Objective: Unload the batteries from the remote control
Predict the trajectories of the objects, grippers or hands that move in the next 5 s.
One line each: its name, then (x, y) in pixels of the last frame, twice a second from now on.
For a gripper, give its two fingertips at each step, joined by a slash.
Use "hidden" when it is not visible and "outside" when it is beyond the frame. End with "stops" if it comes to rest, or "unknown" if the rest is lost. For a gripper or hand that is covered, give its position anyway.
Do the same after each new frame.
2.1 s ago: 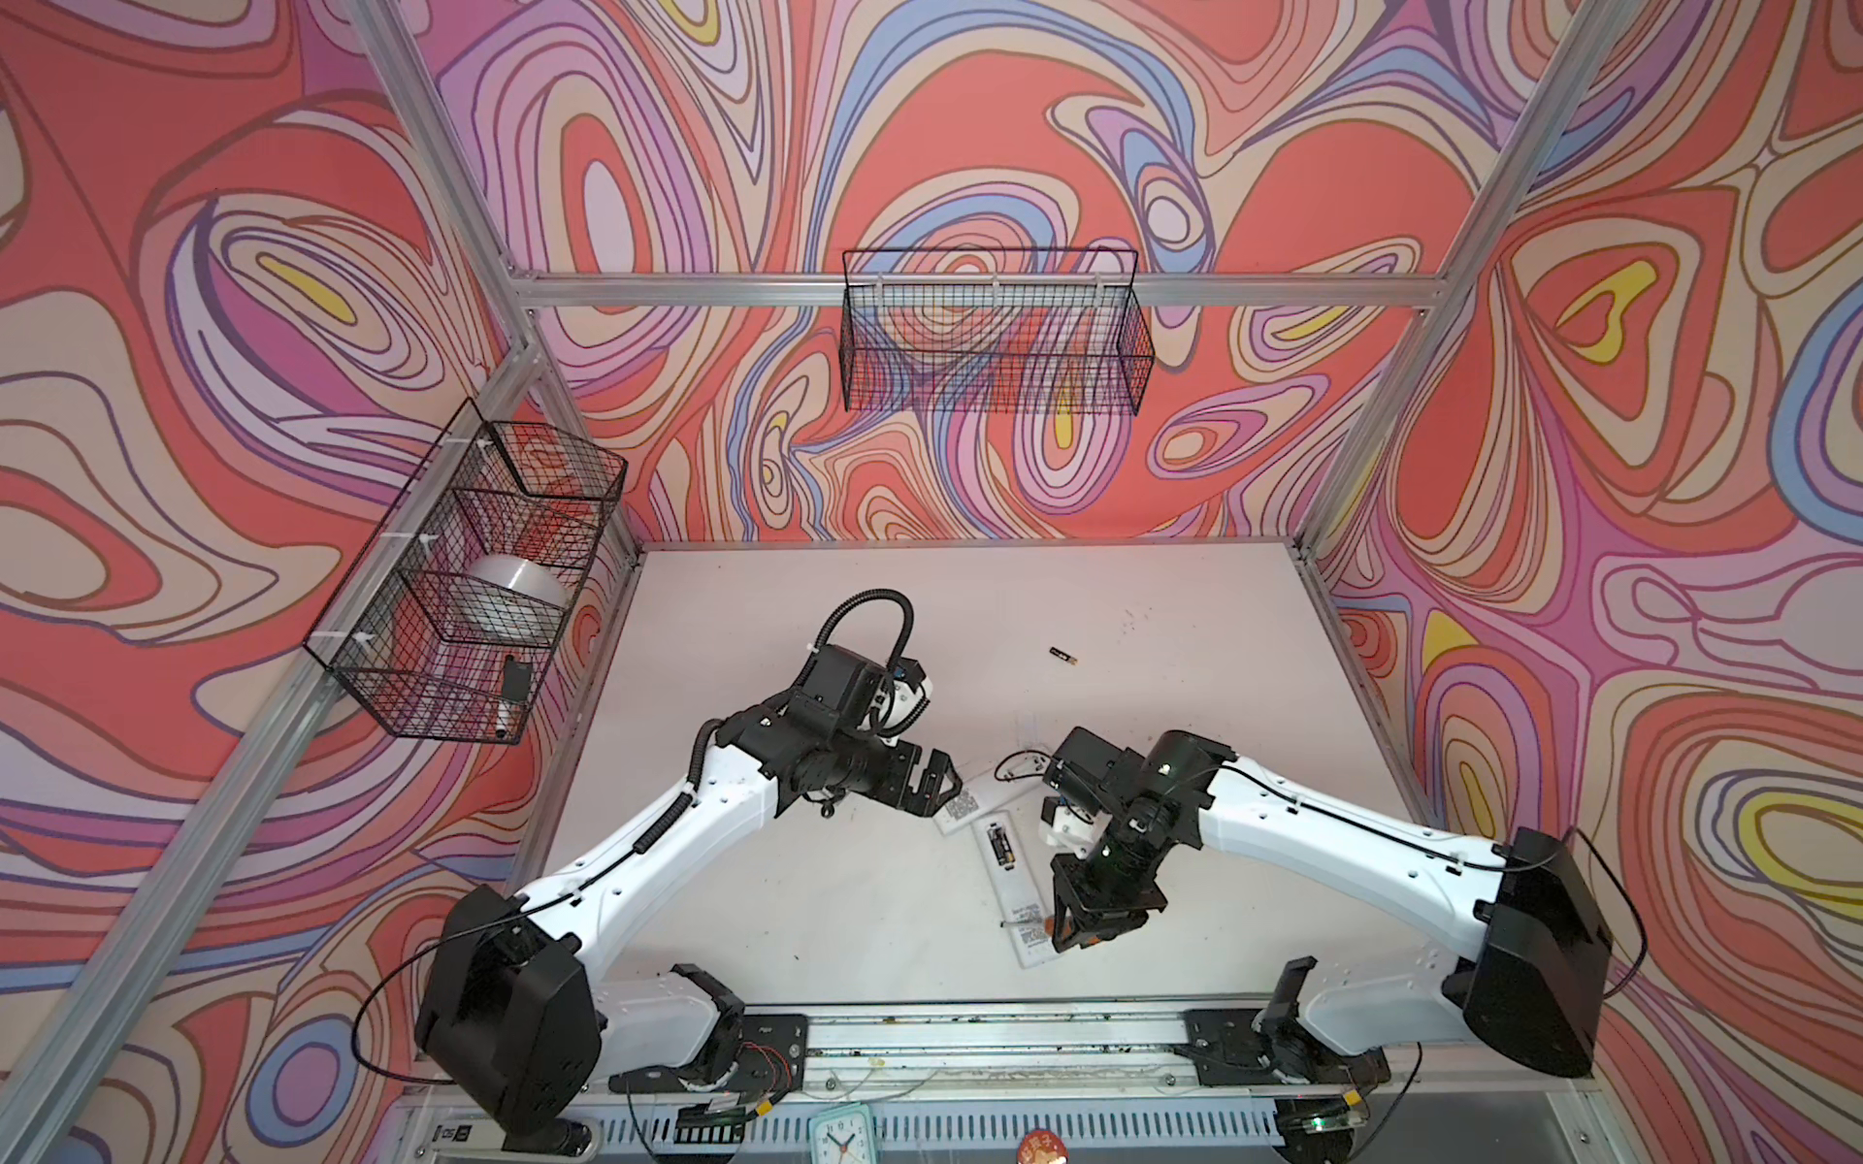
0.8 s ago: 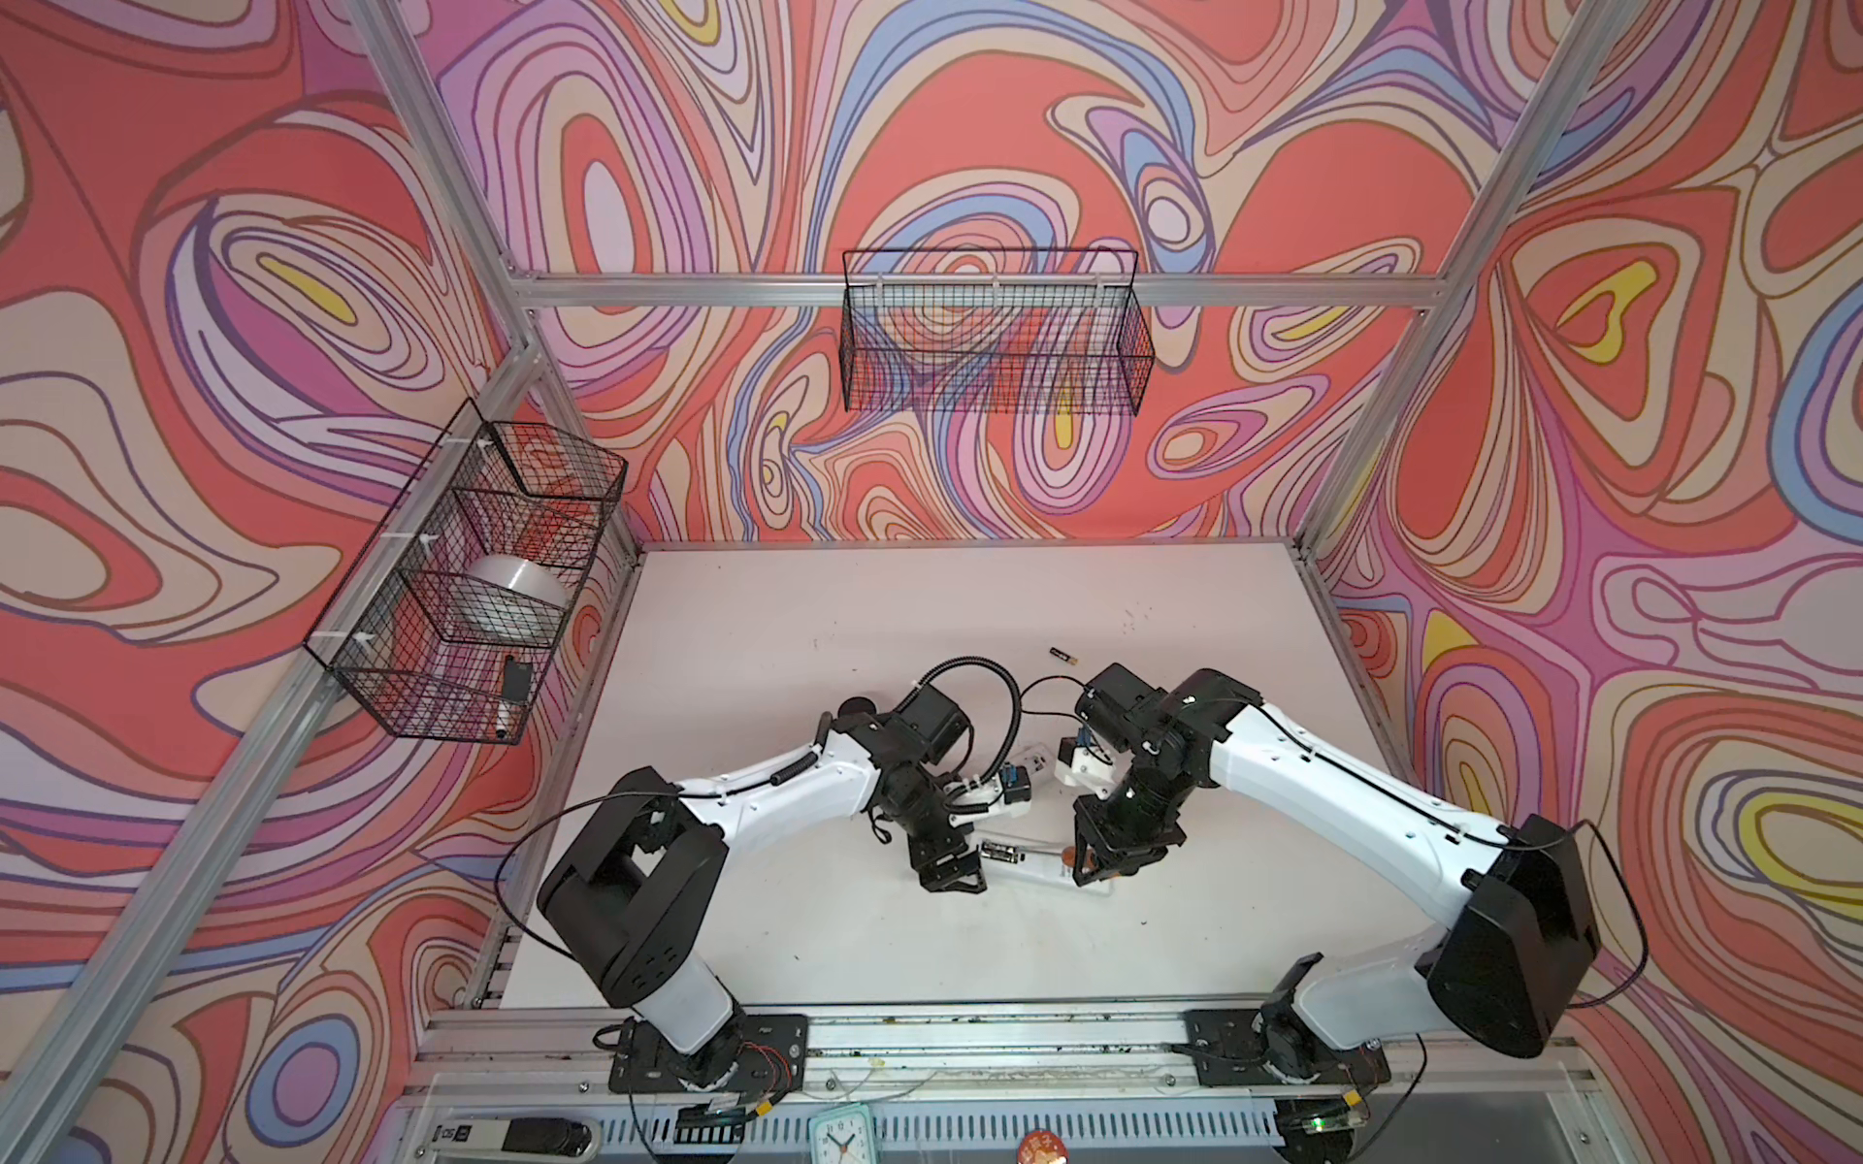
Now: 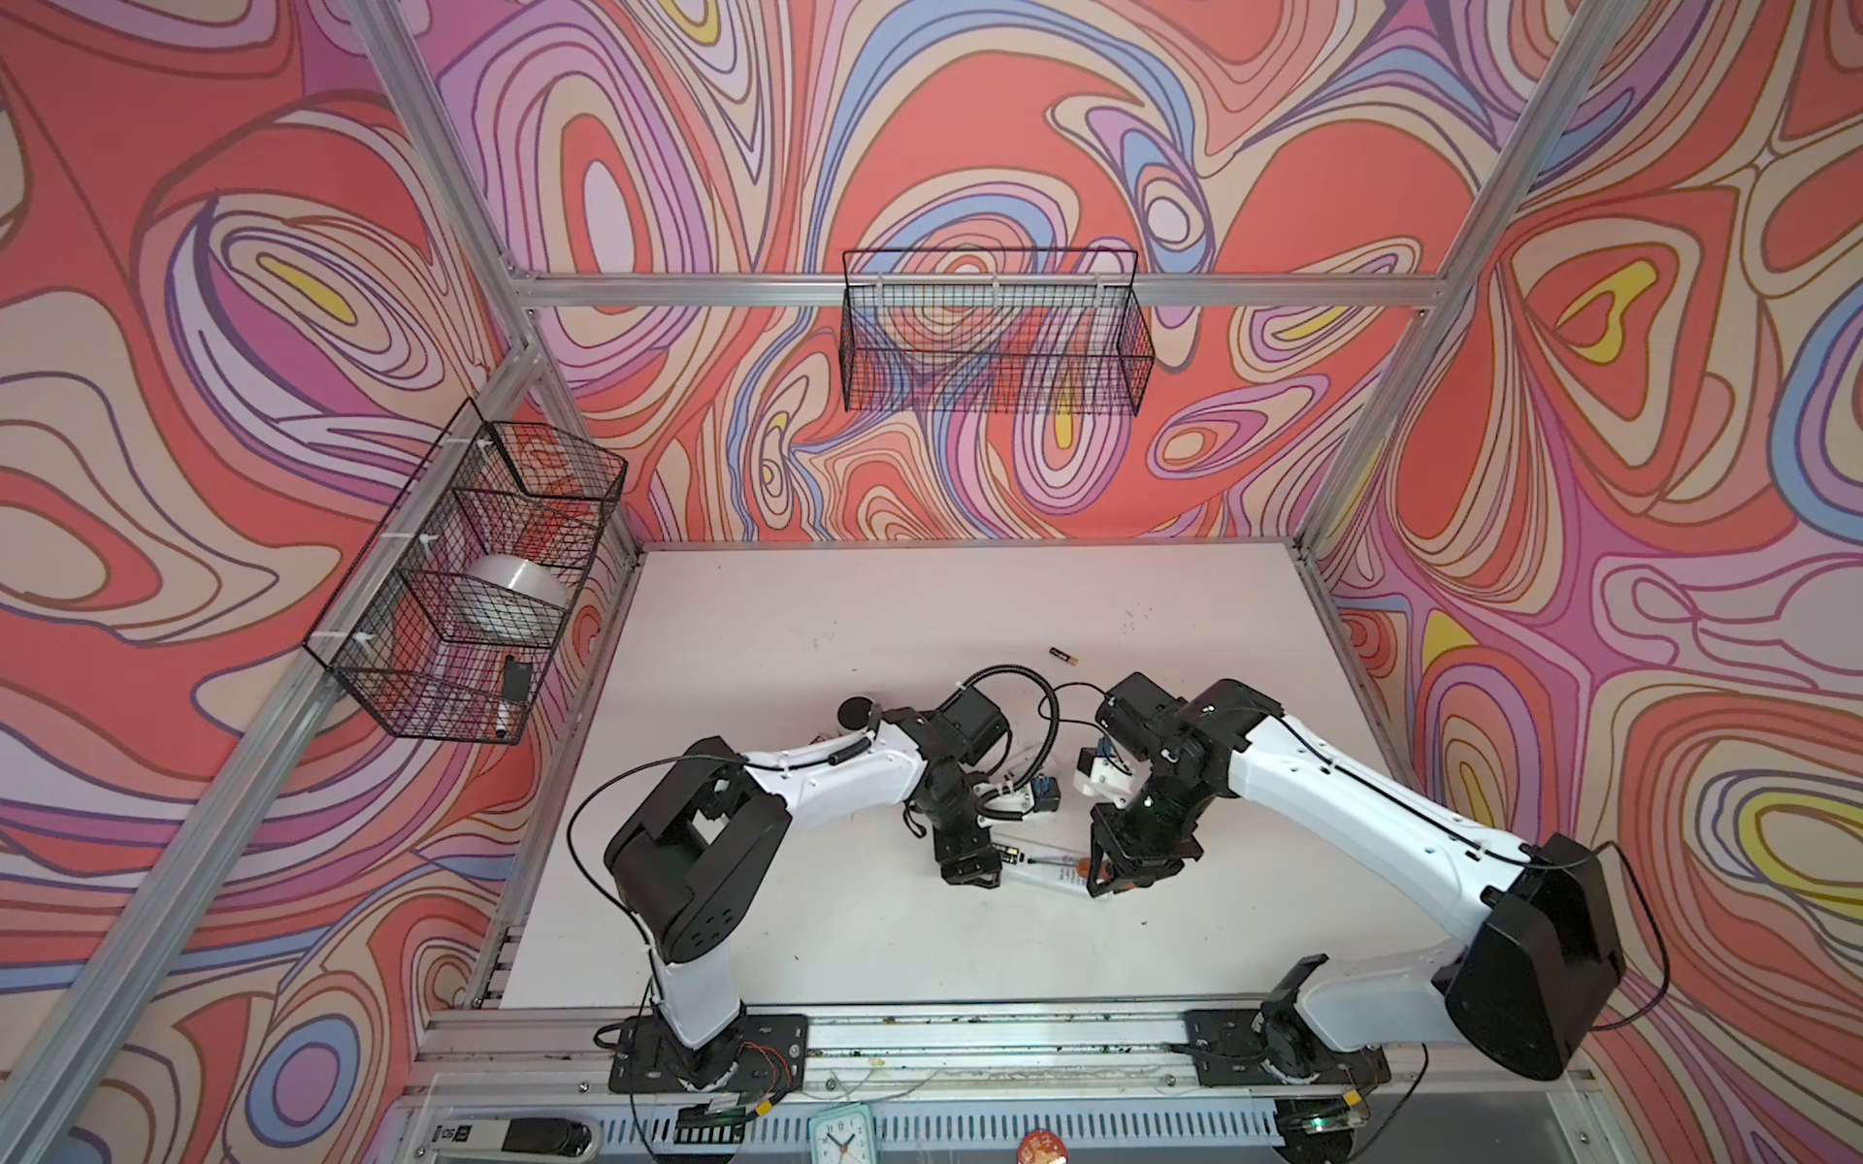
orange-handled screwdriver: (1077, 864) (1082, 865) (1080, 868) (1099, 843) (1091, 768) (1112, 788) (1114, 825) (1108, 839) (1103, 845) (1101, 835) (1099, 825)
robot's right gripper: (1093, 891)/(1114, 890) (1101, 890)/(1122, 889) (1096, 896)/(1116, 894) (1120, 869)/(1141, 871) (1106, 795)/(1124, 797) (1135, 799)/(1148, 790) (1138, 850)/(1148, 839) (1133, 862)/(1142, 852) stops

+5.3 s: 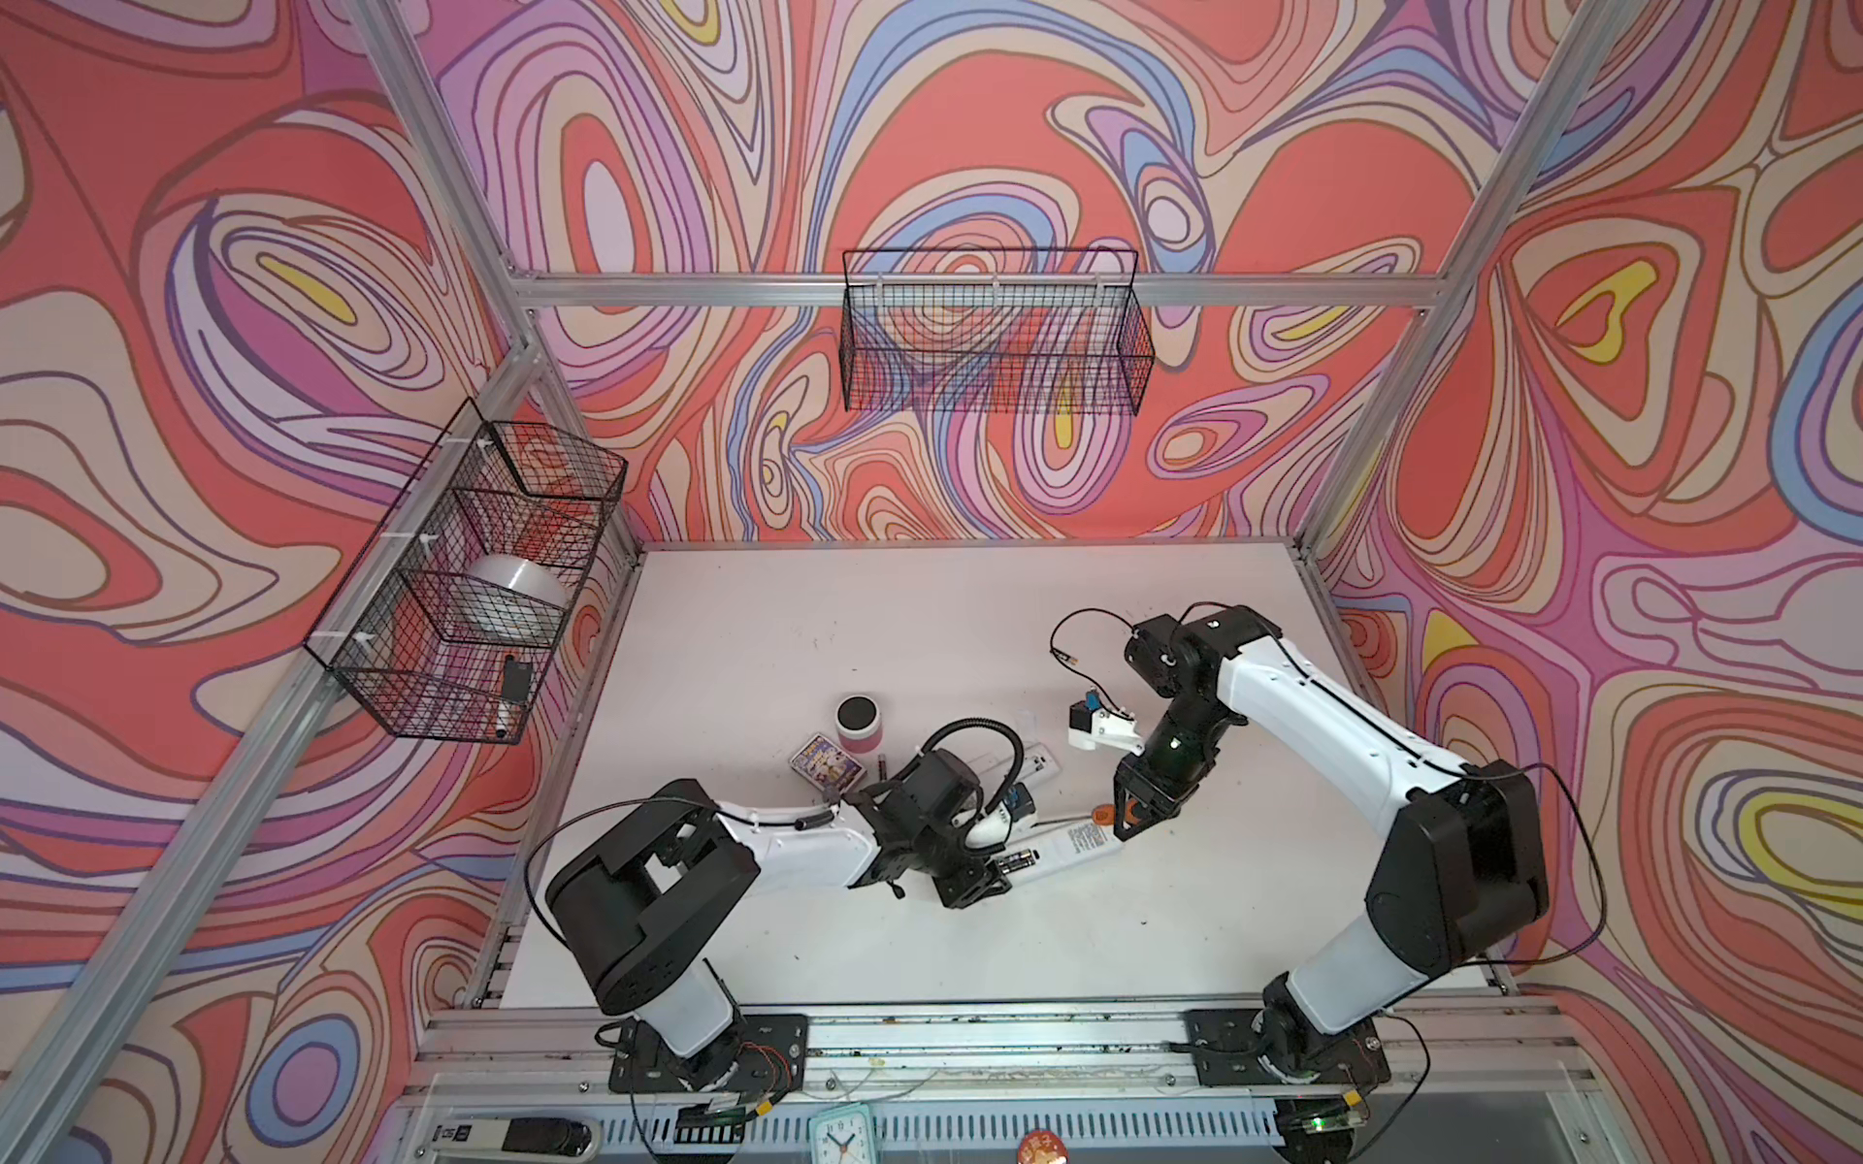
robot's right gripper: (1121, 837)/(1133, 828) (1120, 851)/(1132, 842) (1124, 862)/(1136, 853) (1122, 865)/(1133, 857) (1081, 842)/(1091, 834) (1108, 843)/(1119, 833) (1119, 850)/(1130, 840) (1129, 863)/(1141, 852) (1123, 857)/(1136, 846) (1121, 860)/(1133, 851) (1099, 831)/(1110, 823)

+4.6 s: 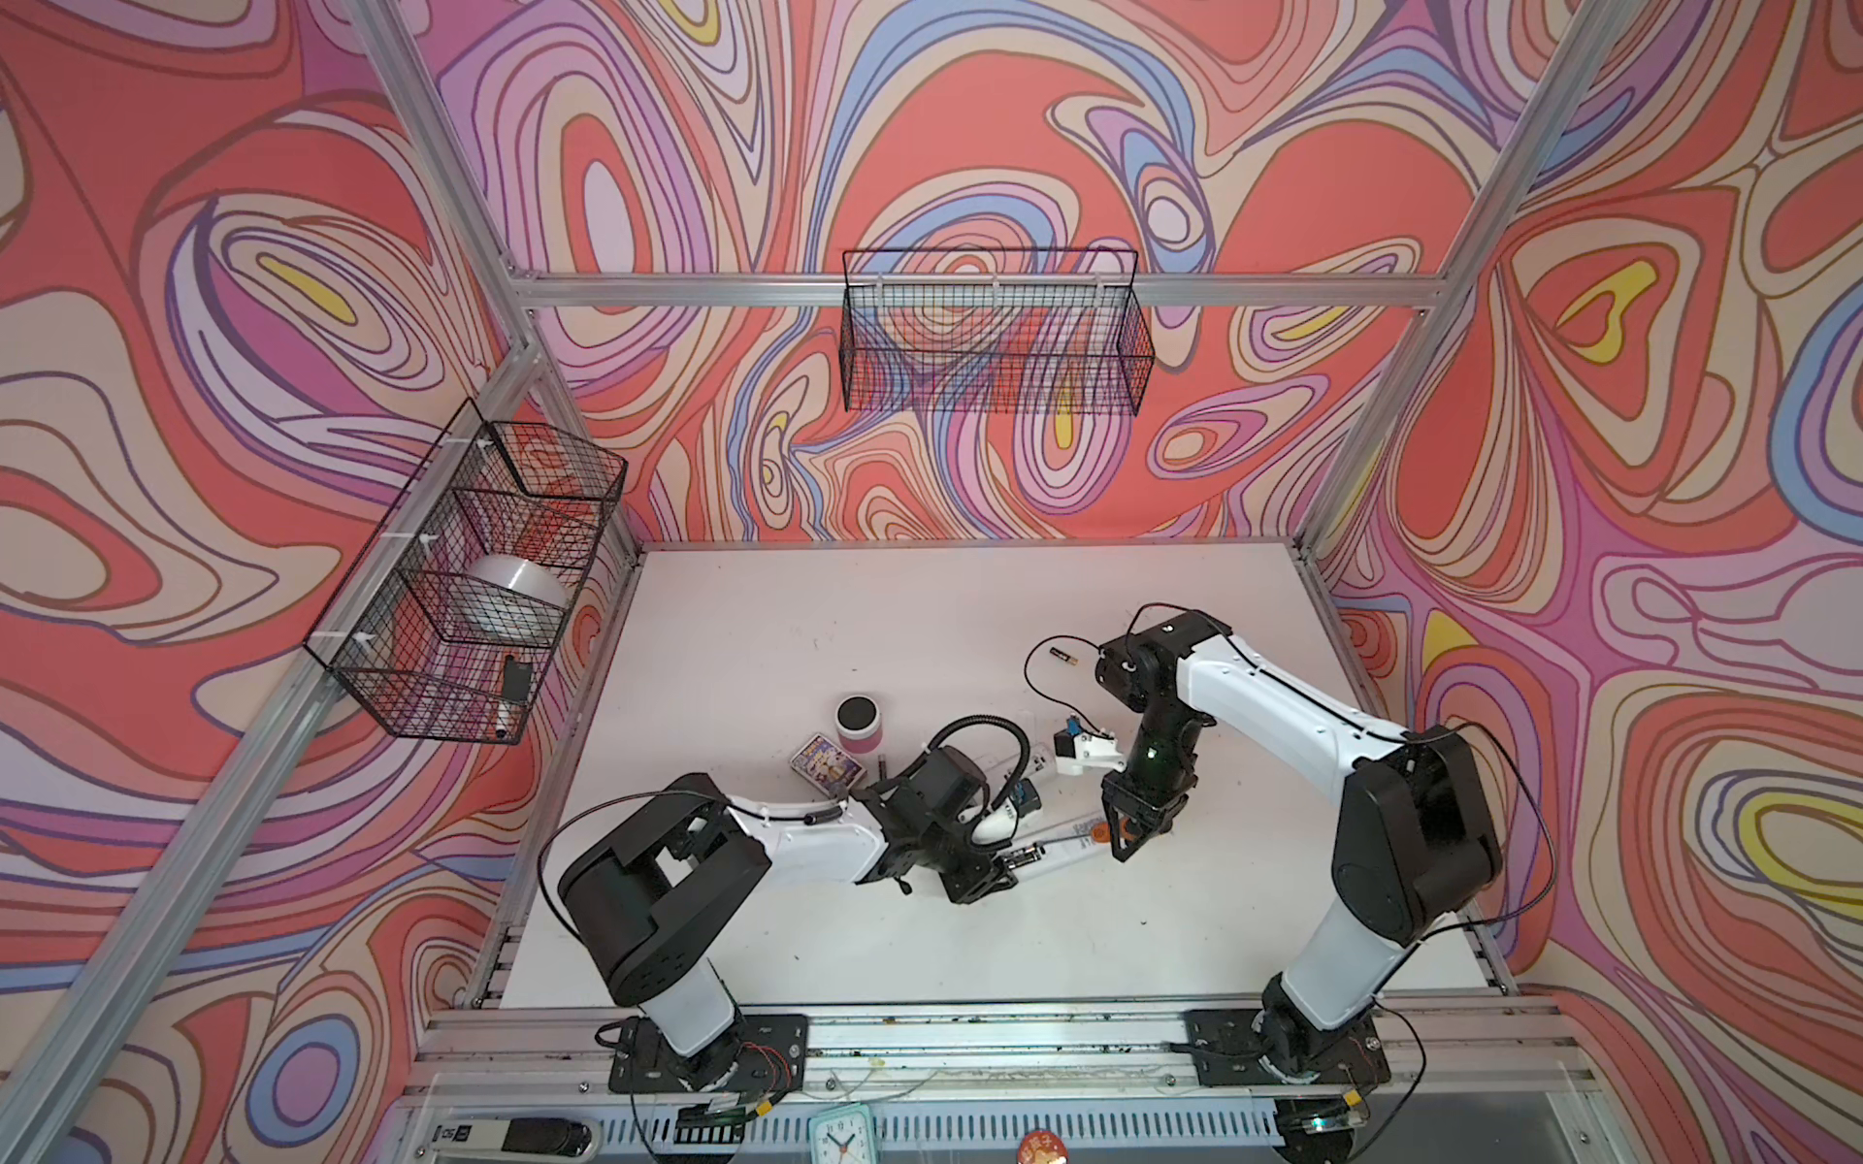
white remote control: (1054, 853) (1057, 849) (1057, 847) (1057, 850) (1057, 846) (1057, 836) (1061, 834) (1060, 835) (1040, 835) (1020, 835) (1015, 830)
orange-handled screwdriver: (1095, 835) (1077, 809) (1088, 819) (1078, 837) (1085, 827) (1081, 789) (1081, 774) (1083, 772) (1082, 775) (1080, 779) (1097, 814)
small black battery: (1025, 858) (1028, 856) (1028, 856) (1028, 855) (1028, 852) (1028, 842) hidden hidden hidden (984, 847) (989, 844)
robot's left gripper: (995, 851)/(1010, 882) (994, 851)/(1010, 882) (997, 849)/(1013, 880) (997, 848)/(1013, 879) (998, 848)/(1013, 879) (1002, 845)/(1018, 872) (989, 877)/(1008, 881) (1010, 867)/(1026, 854) (989, 851)/(1006, 836) (956, 871)/(979, 885) (955, 848)/(976, 872)
robot's right gripper: (1120, 859)/(1132, 850) (1100, 820)/(1111, 812) (1115, 847)/(1126, 838) (1105, 865)/(1116, 855) (1119, 849)/(1131, 838) (1110, 805)/(1123, 795) (1109, 801)/(1122, 791) (1111, 802)/(1124, 792) (1112, 804)/(1125, 794) (1106, 804)/(1118, 794) (1135, 850)/(1144, 838)

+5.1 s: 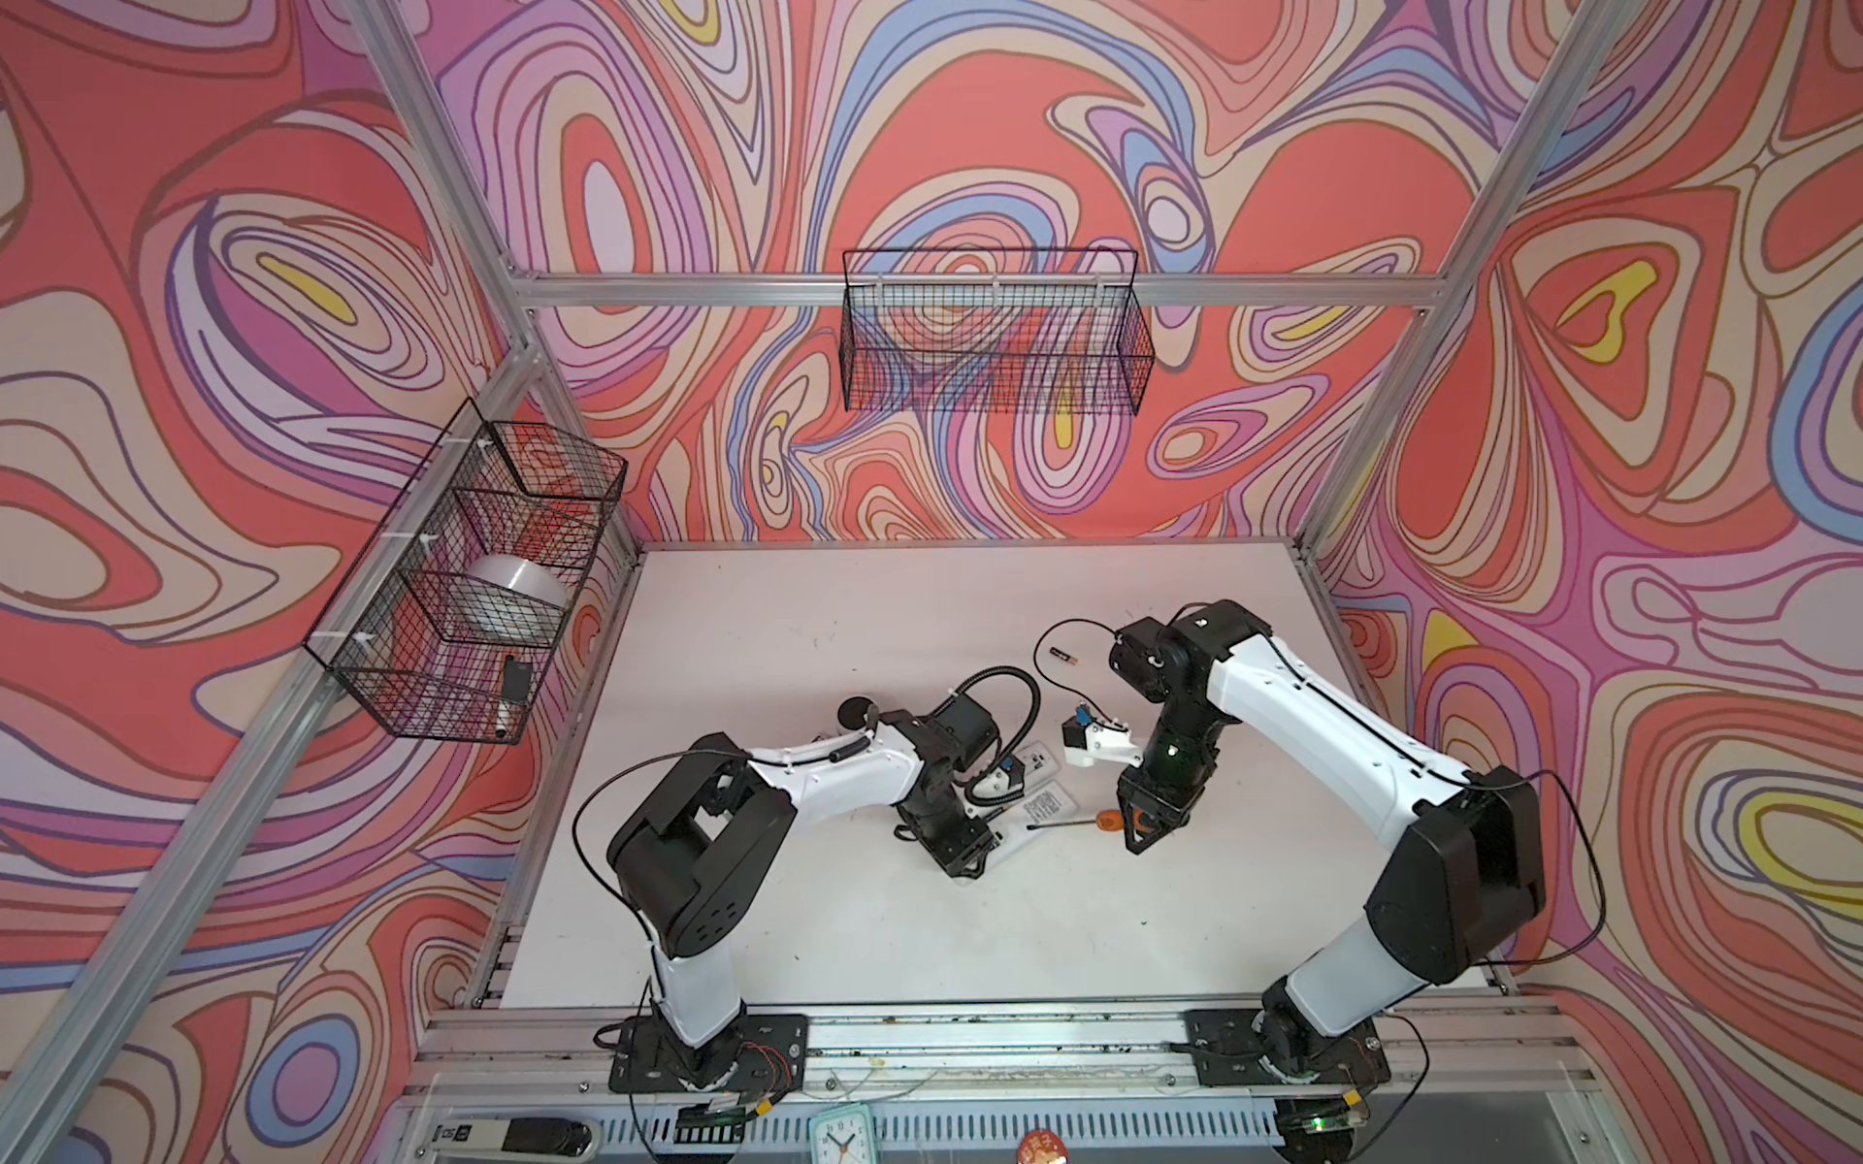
white remote control: (1016, 829) (1028, 844) (1074, 896) stops
orange-handled screwdriver: (1100, 821) (1170, 707) (1153, 693) (1127, 725) (1136, 732) (1147, 740) (1137, 692) (1119, 659) (1098, 670) (1078, 682) (1121, 800)
small black battery: (990, 844) (996, 853) (1039, 888) (1051, 879) (1051, 879) (1051, 879) (1061, 862) stops
robot's left gripper: (956, 849)/(978, 873) (963, 843)/(976, 877) (1015, 861)/(1010, 897) (1025, 808)/(1027, 880) (1007, 822)/(1062, 847) (1009, 934)/(1069, 928) (1040, 884)/(1101, 872) (1016, 843)/(1076, 836) (969, 857)/(1029, 853) (972, 858)/(1024, 849) (957, 838)/(1008, 829)
robot's right gripper: (1135, 851)/(1145, 839) (1198, 745)/(1213, 732) (1176, 731)/(1192, 720) (1137, 761)/(1154, 759) (1136, 768)/(1154, 772) (1142, 791)/(1159, 797) (1141, 765)/(1159, 770) (1125, 722)/(1140, 724) (1142, 836)/(1161, 843) (1102, 761)/(1119, 762) (1152, 835)/(1163, 825)

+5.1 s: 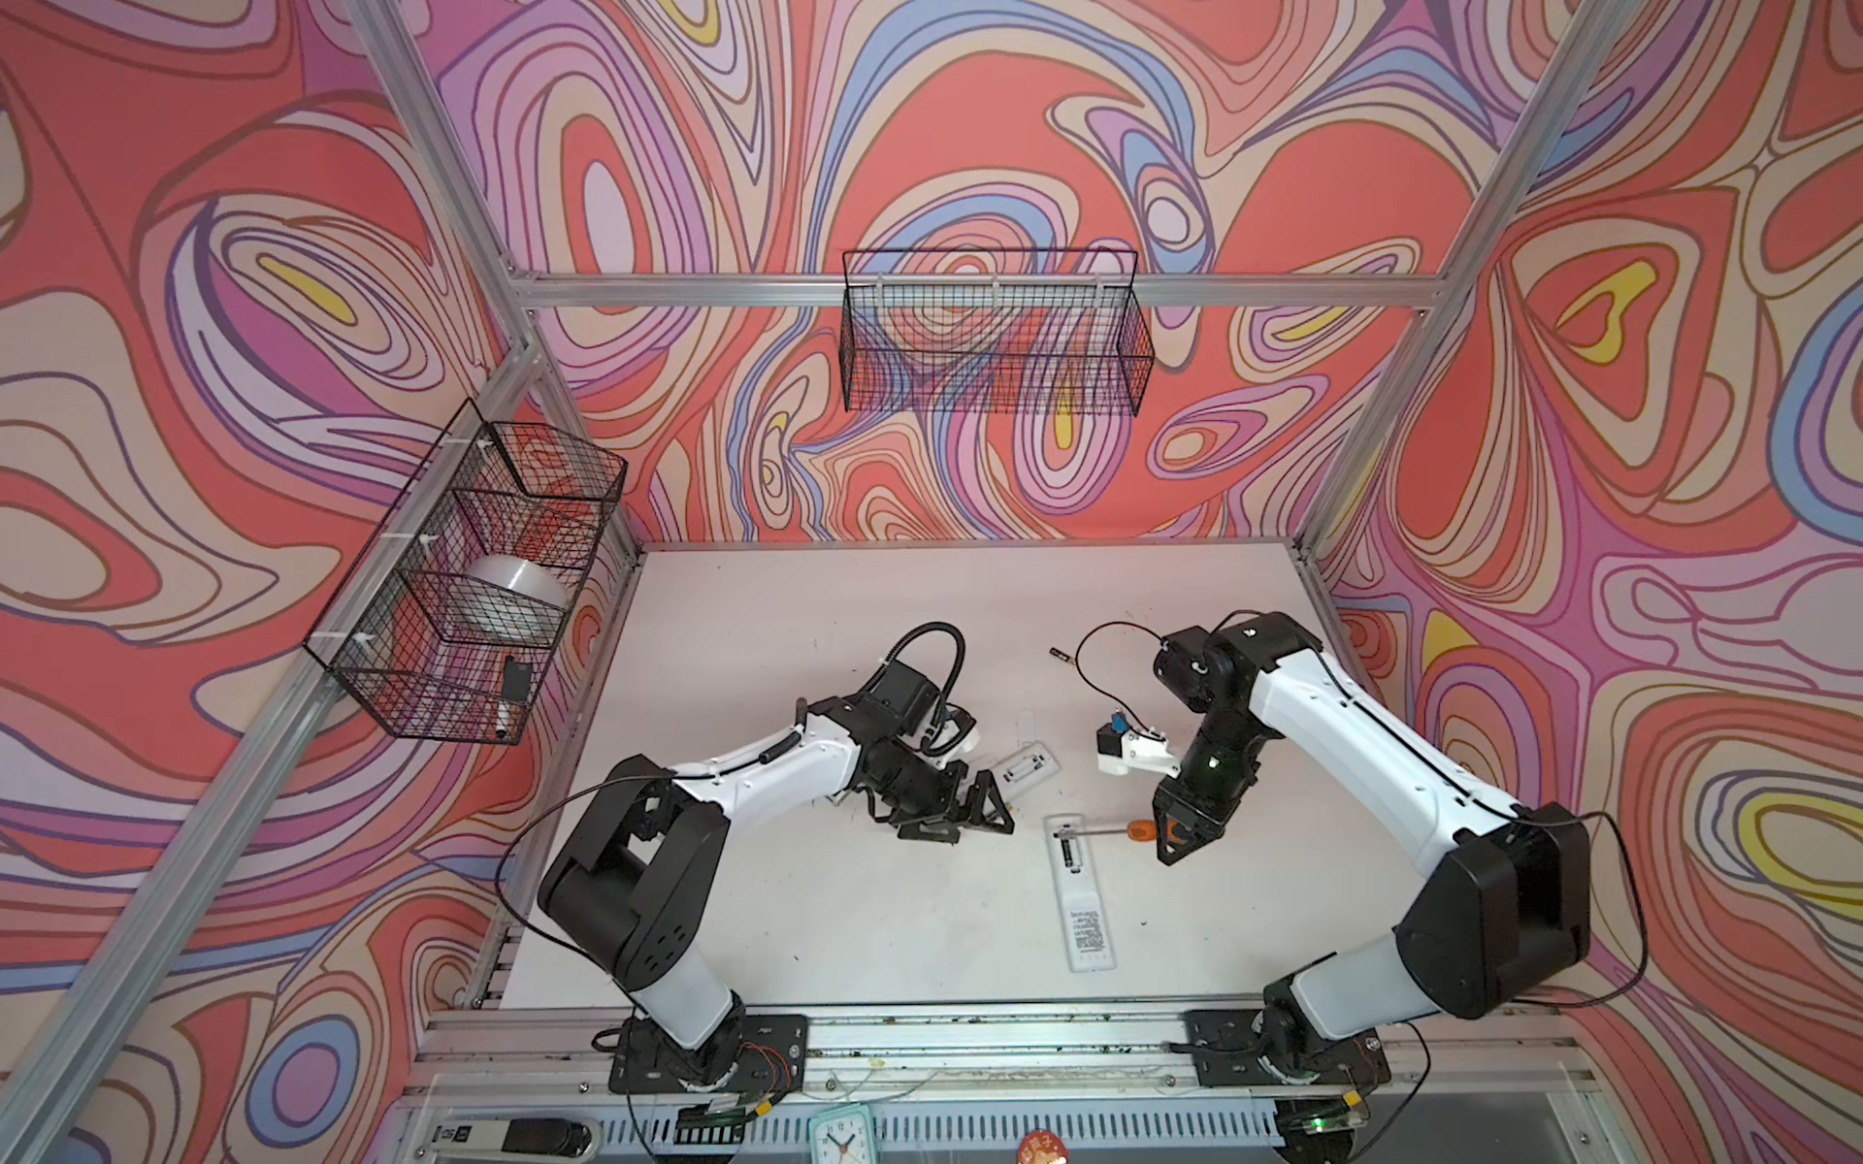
orange-handled screwdriver: (1132, 829) (1141, 873) (1139, 857) (1138, 844) (1139, 844) (1143, 838) (1142, 831) (1132, 834) (1121, 828) (1119, 827) (1123, 844)
robot's left gripper: (960, 837)/(1010, 828) (966, 841)/(1016, 831) (973, 847)/(1020, 838) (973, 855)/(1020, 847) (978, 868)/(1025, 861) (983, 867)/(1029, 861) (993, 864)/(1039, 859) stops
robot's right gripper: (1167, 861)/(1176, 849) (1181, 900)/(1189, 888) (1178, 877)/(1187, 867) (1173, 868)/(1183, 859) (1169, 874)/(1179, 866) (1173, 866)/(1185, 858) (1178, 862)/(1191, 854) (1157, 871)/(1170, 866) (1144, 858)/(1155, 853) (1158, 869)/(1170, 862) (1163, 883)/(1176, 876)

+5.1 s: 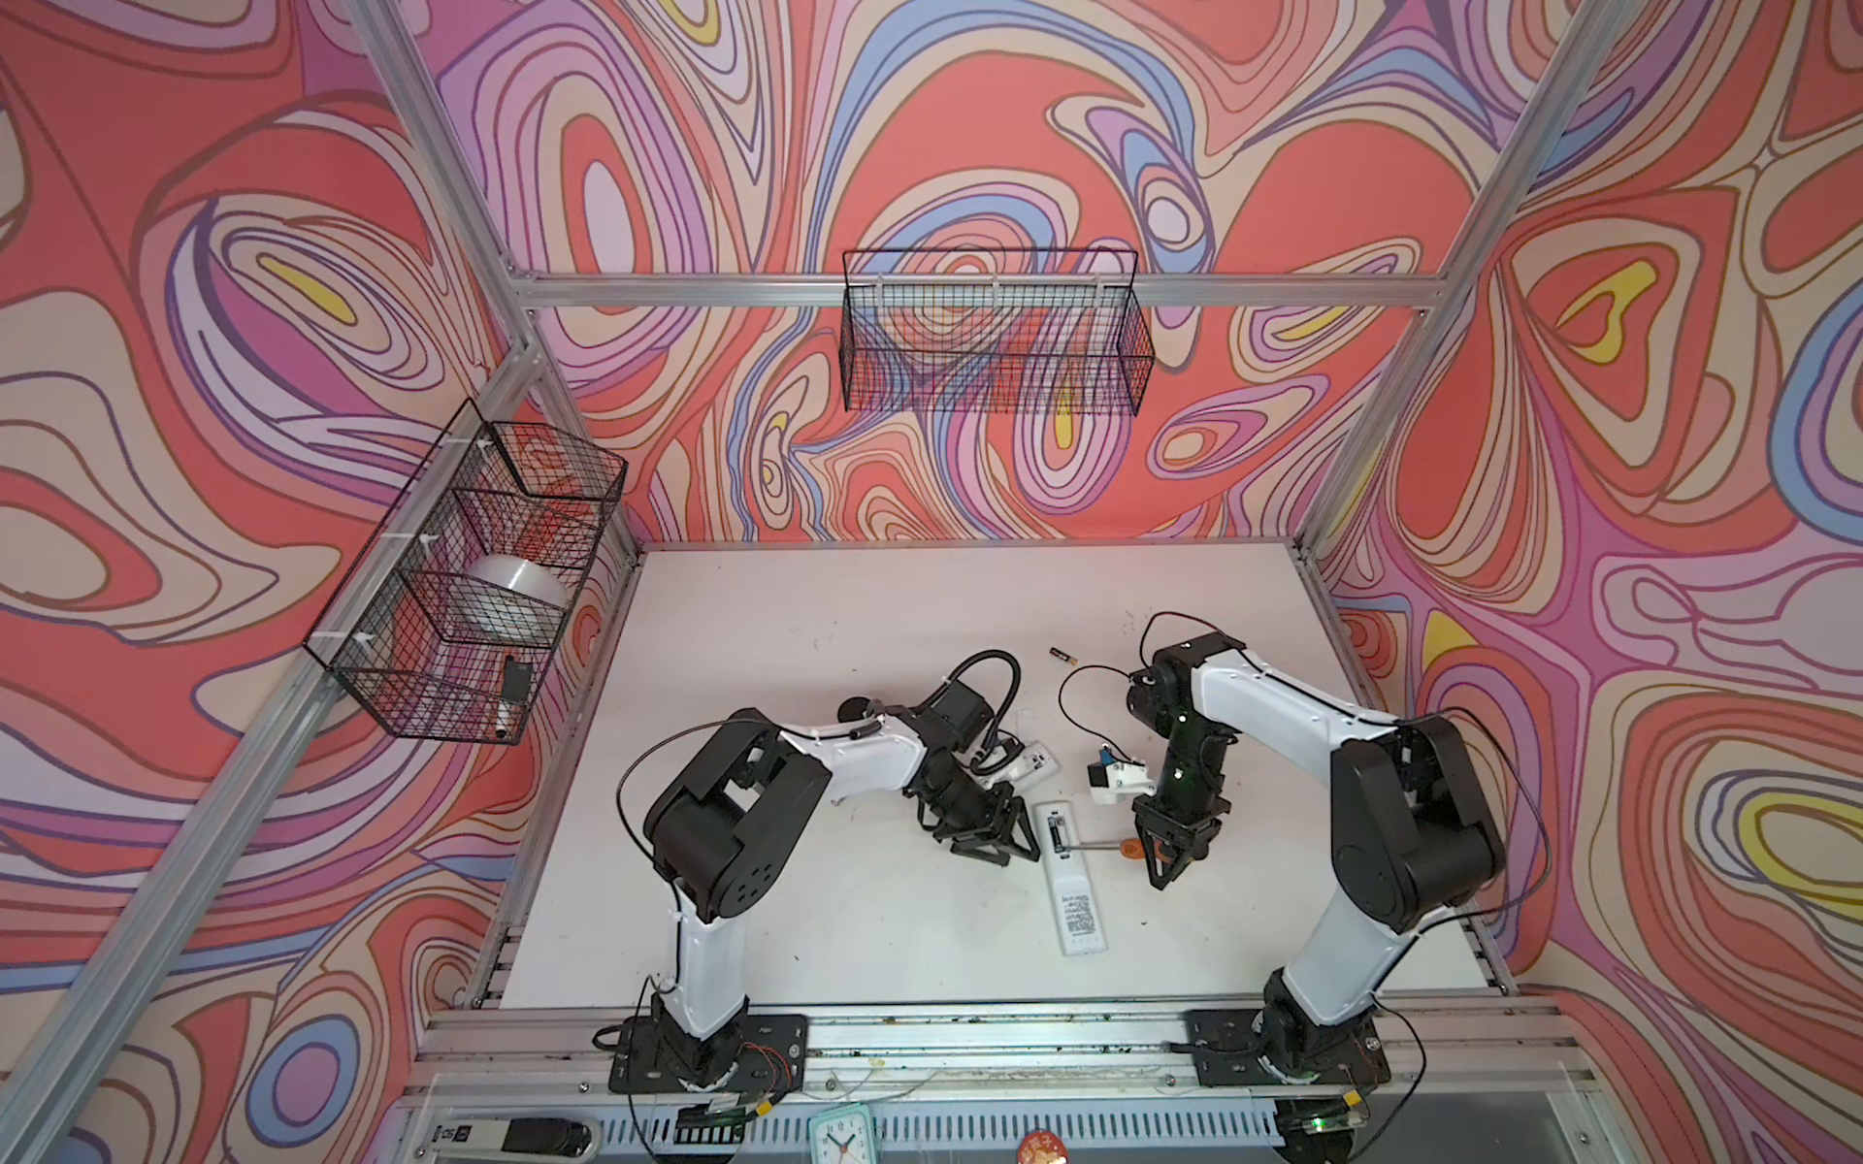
orange-handled screwdriver: (1124, 847) (1097, 801) (1080, 757) (1080, 720) (1091, 718) (1104, 725) (1116, 731) stops
small black battery: (1054, 835) hidden hidden (996, 815) stops
robot's left gripper: (1009, 861)/(1038, 857) (1012, 846)/(1039, 841) (997, 848)/(1024, 842) (917, 740)/(944, 729) (863, 681)/(891, 664) (850, 707)/(883, 686) (822, 733)/(858, 709) (762, 724)/(809, 697) (704, 742)/(760, 722) (705, 740)/(768, 731) (713, 707)/(782, 702)
robot's right gripper: (1158, 886)/(1170, 879) (1144, 868)/(1157, 863) (1105, 808)/(1117, 803) (1100, 761)/(1113, 757) (1085, 736)/(1098, 734) (1105, 746)/(1121, 744) (1107, 757)/(1138, 753) (1139, 681)/(1184, 676) (1168, 687)/(1211, 685) (1182, 680)/(1230, 679) (1165, 665)/(1228, 664)

